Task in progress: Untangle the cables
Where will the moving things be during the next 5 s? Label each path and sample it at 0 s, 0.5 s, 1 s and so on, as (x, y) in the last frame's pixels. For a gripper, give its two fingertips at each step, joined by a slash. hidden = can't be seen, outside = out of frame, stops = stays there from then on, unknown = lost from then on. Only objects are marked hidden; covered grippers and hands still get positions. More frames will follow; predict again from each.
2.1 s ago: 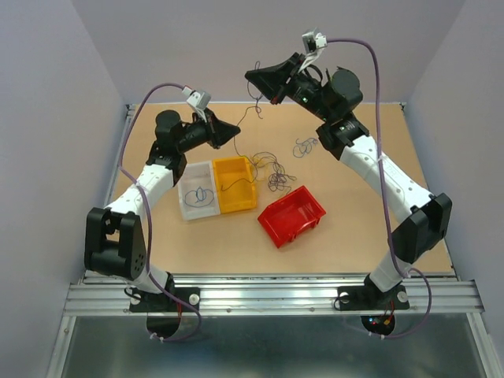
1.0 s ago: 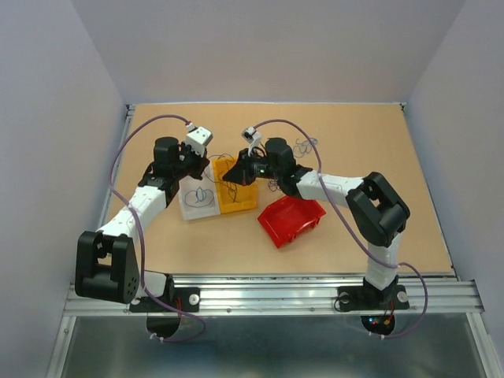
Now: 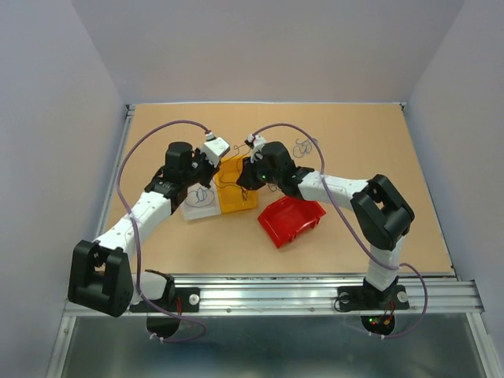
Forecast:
black cable: (235, 180) (234, 189) (235, 190) (233, 188) stops
dark purple tangled cable: (274, 175) (274, 175) (274, 175) (274, 175) (274, 175) (274, 175) (273, 169) (272, 158) (272, 158) (271, 163) (268, 165)
yellow cable: hidden hidden hidden (261, 163) (261, 163) (260, 163) (260, 154) (263, 133) stops
yellow cable: hidden hidden hidden (259, 162) (259, 162) (258, 162) (258, 153) (261, 134) (262, 129) stops
short yellow cable: hidden hidden hidden (259, 162) (259, 162) (258, 162) (258, 153) (261, 134) (262, 129) stops
robot's left gripper: (219, 168)/(219, 168) (218, 174)/(218, 174) (224, 176)/(224, 176) (231, 180)/(231, 180) (223, 157)/(238, 169) (221, 154)/(237, 167) (228, 117)/(247, 130) (246, 121)/(262, 133) (251, 129)/(264, 141) (262, 137)/(262, 137) (259, 132)/(259, 132)
robot's right gripper: (236, 183)/(238, 182) (237, 180)/(245, 176) (247, 169)/(252, 168) (264, 159)/(268, 158) (261, 162)/(275, 160) (252, 161)/(266, 157) (260, 156)/(260, 156) (270, 119)/(270, 119) (267, 130)/(267, 130) (265, 140)/(269, 138) (270, 146)/(288, 141)

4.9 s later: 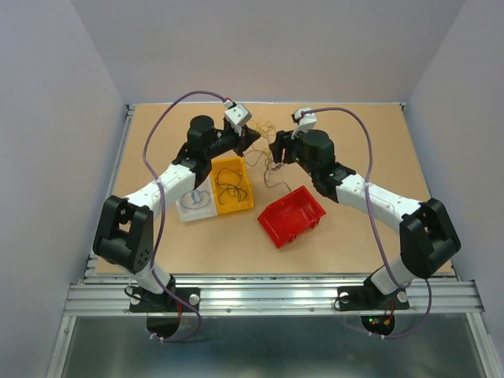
dark purple tangled cable: (269, 165) (268, 165) (266, 168) (262, 172) (259, 176) (262, 176) (262, 176) (262, 176) (276, 178) stops
yellow cable: (265, 131) (264, 130) (262, 129) (258, 127) (255, 125) (261, 130) (263, 132) (267, 131) (287, 137) (286, 141) (284, 145)
yellow cable: (263, 130) (262, 129) (260, 127) (257, 123) (254, 120) (260, 124) (261, 127) (263, 128) (286, 142) (285, 148) (283, 151)
short yellow cable: (263, 130) (262, 129) (260, 128) (257, 126) (254, 124) (261, 129) (262, 132) (264, 132) (286, 142) (285, 148) (283, 151)
robot's left gripper: (260, 134)/(260, 134) (259, 134)/(259, 134) (257, 132)/(257, 132) (241, 99)/(241, 99) (249, 120)/(249, 120) (256, 127)/(256, 127) (259, 131)/(259, 131) (256, 129)/(257, 130) (256, 131)/(267, 142) (261, 134)/(276, 153) (268, 135)/(280, 154)
robot's right gripper: (270, 144)/(286, 140) (268, 140)/(285, 135) (263, 153)/(276, 148) (286, 145)/(295, 145) (273, 151)/(286, 146) (270, 151)/(281, 141) (266, 142)/(274, 134) (280, 134)/(280, 134) (302, 118)/(302, 118) (296, 120)/(296, 120) (293, 123)/(293, 123)

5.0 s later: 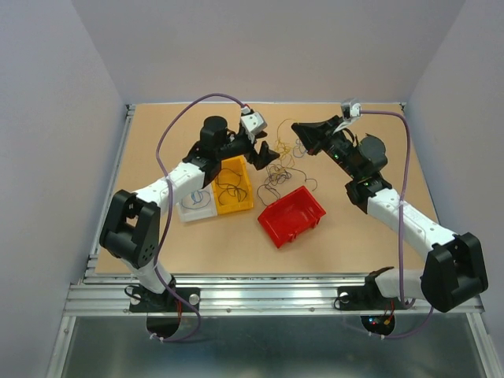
dark purple tangled cable: (279, 180) (279, 180) (278, 181) (277, 190) stops
yellow cable: (283, 145) (280, 148) (273, 148) (290, 112) (317, 79) (300, 146) (300, 198) (297, 209) (288, 217) stops
yellow cable: (283, 151) (280, 155) (272, 146) (264, 153) (260, 164) stops
short yellow cable: (283, 151) (280, 155) (272, 150) (265, 157) (263, 165) stops
robot's left gripper: (268, 135)/(280, 154) (271, 130)/(281, 146) (272, 129)/(277, 133) (263, 130)/(266, 132) (252, 135)/(256, 138) (250, 132)/(257, 136) (214, 113)/(230, 120) (214, 114)/(230, 122) (222, 121)/(239, 129) (232, 118)/(252, 129) (238, 127)/(257, 139)
robot's right gripper: (293, 123)/(293, 123) (289, 128)/(289, 128) (270, 139)/(270, 139) (302, 40)/(302, 40) (343, 50)/(343, 50) (311, 135)/(311, 135) (307, 171)/(307, 171) (304, 191)/(304, 191) (298, 206)/(299, 206) (293, 195)/(310, 193) (294, 191)/(304, 190)

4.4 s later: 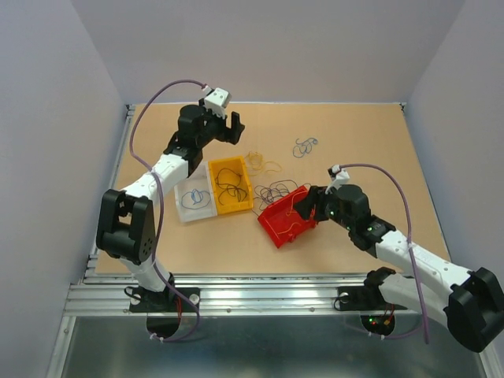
yellow cable: (287, 218) (290, 218) (293, 218) (295, 217) (288, 219) (283, 221) (275, 225) (279, 224) (287, 221) (293, 219) (294, 219)
red bin: (291, 216) (291, 216) (291, 216) (291, 216) (283, 220) (278, 223) (278, 223) (282, 221) (292, 217) stops
robot's left gripper: (225, 117)/(245, 126) (240, 126)/(259, 139) (238, 127)/(257, 140) (238, 129)/(257, 141) (238, 129)/(257, 141) (238, 129)/(257, 141) (238, 129)/(257, 141) (240, 128)/(258, 140) (247, 135)/(264, 149) (249, 146)/(260, 156) (256, 157)/(256, 157)
robot's right gripper: (293, 204)/(308, 203) (297, 190)/(300, 189) (309, 185)/(324, 185) (318, 198)/(318, 198) (309, 203)/(313, 203) (308, 197)/(308, 197) (284, 215)/(284, 215) (297, 212)/(297, 212) (306, 202)/(316, 201) (300, 190)/(318, 188) (296, 177)/(313, 174)

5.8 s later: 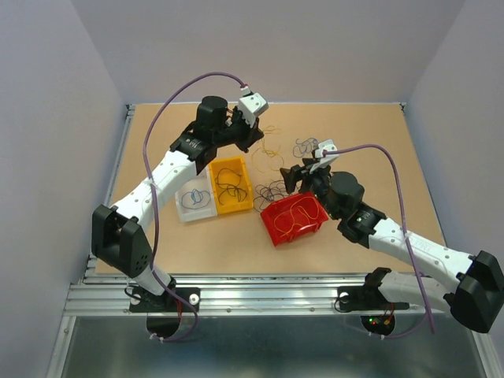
yellow cable: (269, 148) (268, 146) (264, 142) (246, 131) (223, 115) (252, 148) (290, 188) (303, 210) (299, 214) stops
short yellow cable: (269, 157) (268, 156) (265, 154) (249, 140) (226, 120) (264, 146) (312, 178) (331, 191) hidden (325, 188) (325, 188)
robot's left gripper: (264, 135)/(264, 135) (261, 132)/(261, 132) (256, 129)/(256, 129) (232, 116)/(232, 116) (202, 108)/(202, 108) (270, 151)/(270, 151) (299, 181)/(299, 181) (298, 195)/(300, 207) (290, 172)/(296, 188) (285, 168)/(292, 184) (282, 165)/(291, 180)
robot's right gripper: (281, 167)/(302, 158) (271, 171)/(291, 161) (254, 171)/(272, 162) (260, 164)/(260, 164) (284, 154)/(292, 153) (288, 156)/(308, 156) (334, 157)/(355, 164) (326, 173)/(349, 177) (314, 179)/(338, 182) (317, 159)/(339, 166) (313, 163)/(333, 171)

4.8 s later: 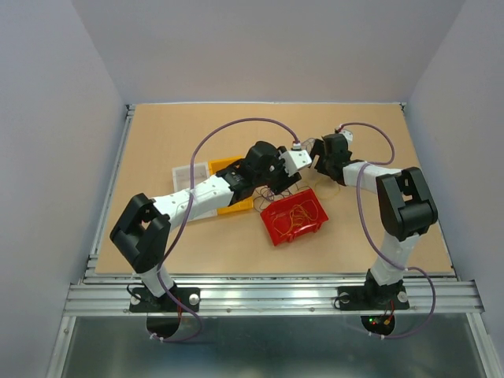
short yellow cable: (325, 188) (325, 188) (325, 188) (323, 185) (305, 164) (281, 147) (273, 154) (290, 189) (293, 206) (290, 212) (287, 218)
robot's left gripper: (283, 166)/(291, 182) (282, 165)/(290, 179) (282, 165)/(290, 179) (282, 165)/(290, 179) (271, 150)/(283, 166) (249, 136)/(264, 152) (252, 137)/(265, 156) (224, 120)/(245, 135) (230, 129)/(249, 143) (234, 131)/(252, 145) (236, 131)/(253, 146)
robot's right gripper: (311, 162)/(330, 169) (324, 164)/(345, 173) (322, 164)/(338, 179) (321, 171)/(321, 171) (302, 148)/(302, 148) (272, 131)/(272, 131) (261, 134)/(261, 134) (281, 159)/(281, 159) (287, 191)/(287, 191) (292, 201)/(292, 201) (286, 210)/(293, 205)

